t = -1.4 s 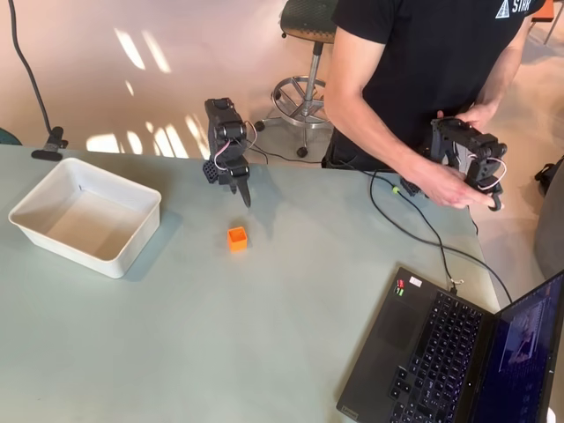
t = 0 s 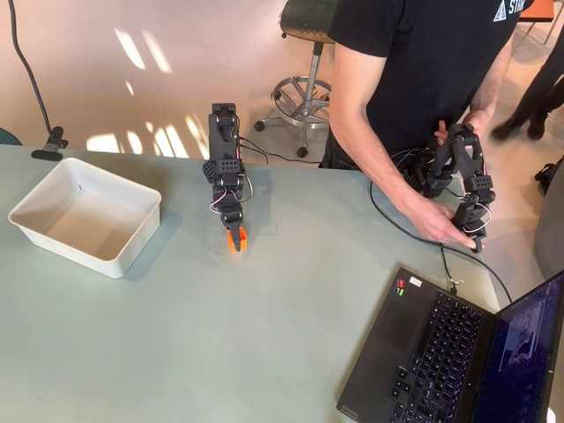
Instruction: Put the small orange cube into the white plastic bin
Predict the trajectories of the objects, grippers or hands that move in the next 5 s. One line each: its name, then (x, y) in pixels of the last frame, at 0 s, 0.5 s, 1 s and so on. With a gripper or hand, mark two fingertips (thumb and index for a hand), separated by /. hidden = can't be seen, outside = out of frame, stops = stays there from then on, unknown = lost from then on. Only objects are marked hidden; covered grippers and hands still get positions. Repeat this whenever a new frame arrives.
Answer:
small orange cube: (237, 239) (237, 239) (237, 238) (235, 234) (234, 231) (226, 219) (184, 198) (128, 190) (116, 221) (104, 252) (104, 252)
black robot gripper: (238, 252)/(235, 238) (238, 252)/(235, 237) (238, 250)/(235, 237) (236, 246)/(234, 236) (234, 242)/(234, 234) (225, 230)/(226, 222) (178, 204)/(184, 198) (115, 189)/(129, 185) (105, 197)/(123, 194) (95, 205)/(116, 203) (185, 177)/(189, 176)
human hand on the left: (462, 225)/(476, 246) (461, 223)/(475, 245) (460, 221)/(474, 244) (459, 218)/(470, 242) (459, 215)/(469, 237) (462, 200)/(472, 217) (444, 182)/(448, 194) (401, 190)/(398, 202) (408, 188)/(405, 201) (414, 187)/(412, 200) (465, 162)/(474, 174)
human hand on the right: (459, 126)/(439, 132) (460, 127)/(439, 133) (461, 128)/(439, 134) (464, 129)/(440, 136) (466, 129)/(447, 138) (471, 130)/(472, 148) (471, 131)/(469, 151) (464, 141)/(457, 155) (464, 140)/(457, 156) (464, 138)/(457, 156) (483, 123)/(476, 139)

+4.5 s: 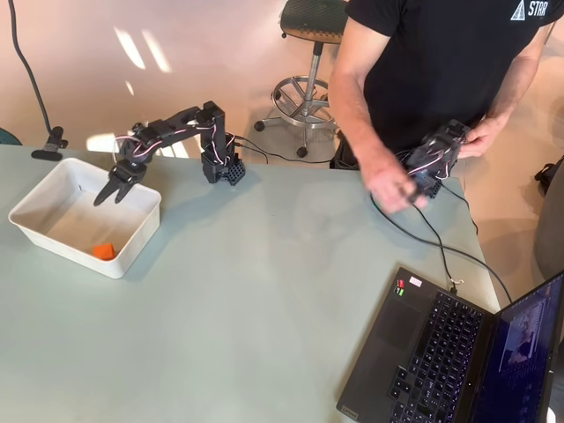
black robot gripper: (95, 205)/(116, 203) (185, 177)/(189, 176) (201, 182)/(204, 180) (211, 177)/(213, 174) (211, 182)/(213, 179) (209, 200)/(211, 195) (210, 213)/(211, 207) (210, 214)/(211, 208) (213, 215)/(214, 210) (218, 217)/(219, 212) (219, 219)/(219, 213)
human hand on the left: (414, 187)/(412, 200) (465, 162)/(474, 174) (457, 162)/(464, 174) (459, 160)/(468, 171) (458, 163)/(467, 172) (449, 185)/(456, 196) (441, 194)/(449, 207) (439, 195)/(447, 208) stops
human hand on the right: (464, 138)/(457, 156) (483, 123)/(476, 139) (481, 121)/(475, 135) (479, 120)/(473, 135) (476, 121)/(471, 138) (462, 131)/(464, 151) (455, 136)/(461, 154) (455, 137)/(460, 155) (453, 139)/(459, 156) (449, 140)/(458, 157) (449, 142)/(457, 158)

